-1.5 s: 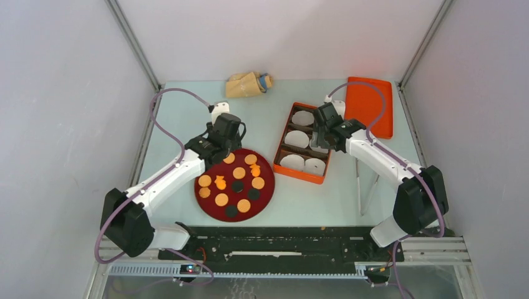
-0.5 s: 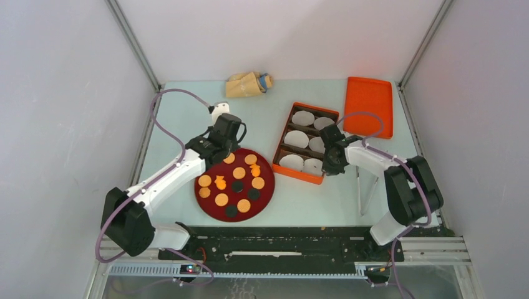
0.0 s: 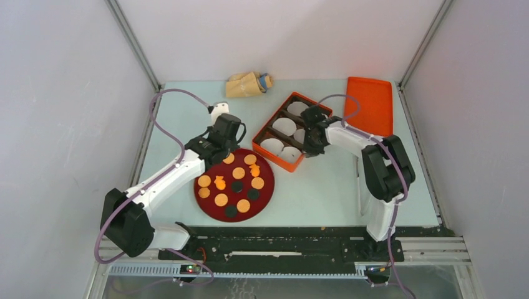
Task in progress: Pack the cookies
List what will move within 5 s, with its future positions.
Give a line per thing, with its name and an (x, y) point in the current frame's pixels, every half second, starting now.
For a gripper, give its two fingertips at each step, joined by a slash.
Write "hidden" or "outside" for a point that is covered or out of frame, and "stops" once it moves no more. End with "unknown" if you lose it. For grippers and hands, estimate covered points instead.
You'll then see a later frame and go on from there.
orange compartment box with paper cups: (292, 131) (291, 129) (289, 128) (288, 127) (284, 126) (277, 118) stops
dark red plate of cookies: (234, 185) (234, 185) (234, 185) (234, 185) (234, 185) (234, 185) (234, 185) (234, 185) (255, 184) (271, 181) (275, 180)
round golden cookie: (239, 173) (239, 173) (239, 173) (239, 173) (239, 173) (239, 173) (239, 173) (239, 173) (259, 172) (274, 170) (279, 168)
round golden cookie: (228, 158) (228, 158) (228, 158) (228, 158) hidden (228, 158) (228, 158) (228, 158) (247, 157) (262, 154) (266, 154)
left gripper: (234, 149)/(237, 148) (244, 146)/(248, 144) (255, 142)/(258, 140) (271, 143)/(274, 141) (290, 160)/(293, 157) (271, 151)/(274, 149) (246, 155)/(249, 153) (223, 159)/(226, 157) (228, 158)/(231, 156) (235, 154)/(238, 153) (240, 148)/(244, 146)
right gripper: (304, 154)/(308, 155) (306, 143)/(309, 145) (307, 132)/(311, 134) (312, 125)/(315, 127) (319, 130)/(322, 131) (301, 157)/(305, 158) (284, 167)/(288, 168) (268, 177)/(272, 178) (291, 175)/(294, 175) (302, 160)/(305, 161) (298, 120)/(301, 121)

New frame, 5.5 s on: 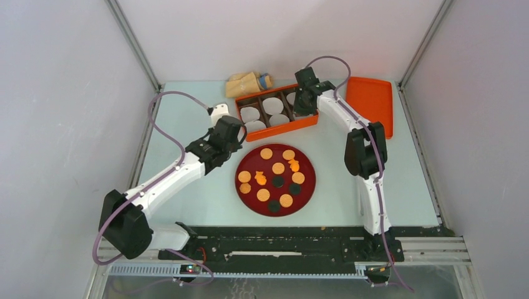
metal tongs: (366, 179) (366, 179) (366, 179) (366, 179) (366, 179) (366, 179) (359, 165) (348, 145) (363, 133) (363, 133) (362, 137)
left gripper: (238, 149)/(241, 148) (238, 150)/(241, 149) (238, 151)/(241, 149) (238, 151)/(241, 149) (242, 151)/(245, 149) (242, 153)/(246, 150) (243, 154)/(246, 151) (244, 155)/(247, 153) stops
right gripper: (297, 114)/(300, 115) (292, 121)/(296, 122) (288, 128)/(291, 129) (300, 111)/(304, 112) (330, 149)/(345, 153) (349, 155)/(367, 162) (346, 146)/(355, 150) (339, 127)/(344, 128) (356, 118)/(360, 119) (350, 118)/(361, 120) (345, 121)/(370, 126)

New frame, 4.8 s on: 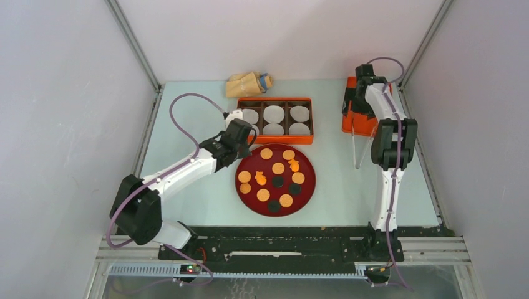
metal tongs: (362, 137) (362, 137) (362, 137) (362, 137) (359, 138) (358, 139) (344, 135) (325, 131) (301, 137) (292, 142) (291, 140)
left gripper: (247, 155)/(250, 153) (248, 155)/(251, 152) (248, 154)/(251, 152) (248, 154)/(251, 152) (248, 154)/(251, 152) (248, 154)/(251, 152) (252, 138)/(255, 136) (256, 117)/(260, 115) (268, 110)/(270, 107) (277, 121)/(279, 117) (271, 133)/(273, 130)
right gripper: (344, 115)/(369, 118) (346, 134)/(371, 142) (348, 145)/(373, 155) (347, 140)/(371, 148) (343, 145)/(367, 152) (346, 148)/(364, 154) (336, 146)/(349, 149) (322, 143)/(330, 144) (299, 150)/(308, 147) (292, 151)/(300, 147) (294, 147)/(301, 140)

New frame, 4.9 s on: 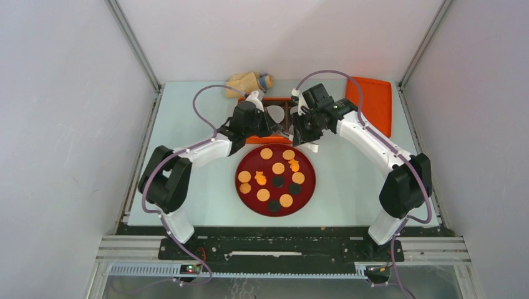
metal tongs: (291, 137) (292, 157) (291, 185) (287, 192) (287, 192) (288, 192) (290, 179) (289, 172) (282, 149) (277, 122) (276, 121)
round golden cookie: (279, 168) (279, 168) (279, 168) hidden hidden hidden hidden (271, 154) hidden hidden hidden
left gripper: (273, 133)/(275, 130) (258, 136)/(261, 131) (246, 140)/(249, 134) (241, 143)/(245, 135) (241, 144)/(245, 137) (241, 145)/(245, 138) (244, 149)/(248, 142) (243, 149)/(246, 143) (240, 150)/(242, 145) (239, 152)/(242, 149) (239, 153)/(242, 151)
right gripper: (294, 145)/(301, 138) (290, 161)/(302, 154) (287, 177)/(304, 170) (276, 186)/(296, 181) (280, 203)/(298, 197) (288, 203)/(298, 199) (290, 191)/(299, 187) (290, 184)/(299, 180) (282, 161)/(291, 158) (278, 134)/(286, 131) (275, 126)/(288, 124)

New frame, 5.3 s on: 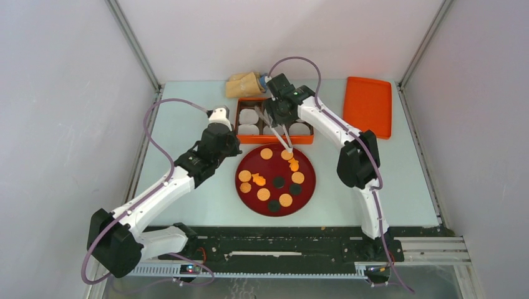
metal tongs: (274, 127) (270, 128) (271, 128) (272, 128) (272, 131) (272, 147) (275, 165) (281, 174) (282, 182) stops
right gripper: (270, 126)/(288, 125) (267, 130)/(286, 130) (268, 131)/(283, 130) (270, 132)/(282, 130) (272, 136)/(281, 134) (272, 155)/(281, 150) (275, 174)/(284, 167) (277, 182)/(290, 176) (271, 186)/(292, 180) (275, 192)/(293, 185) (280, 194)/(295, 189)

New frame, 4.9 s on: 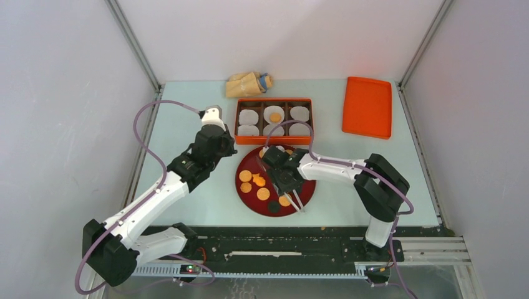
metal tongs: (282, 182) (282, 181) (284, 170) (288, 149) (297, 138) (300, 132) (302, 128) (302, 127) (302, 124) (303, 120) (298, 123)
round golden cookie: (266, 154) hidden hidden (276, 116) hidden hidden hidden hidden hidden (298, 115) hidden
right gripper: (280, 194)/(295, 190) (281, 189)/(292, 186) (284, 179)/(293, 176) (288, 160)/(297, 157) (296, 147)/(305, 145) (298, 138)/(309, 137) (300, 133)/(311, 132) (300, 133)/(312, 131) (301, 130)/(312, 128) (302, 127)/(312, 124) (300, 133)/(309, 130)

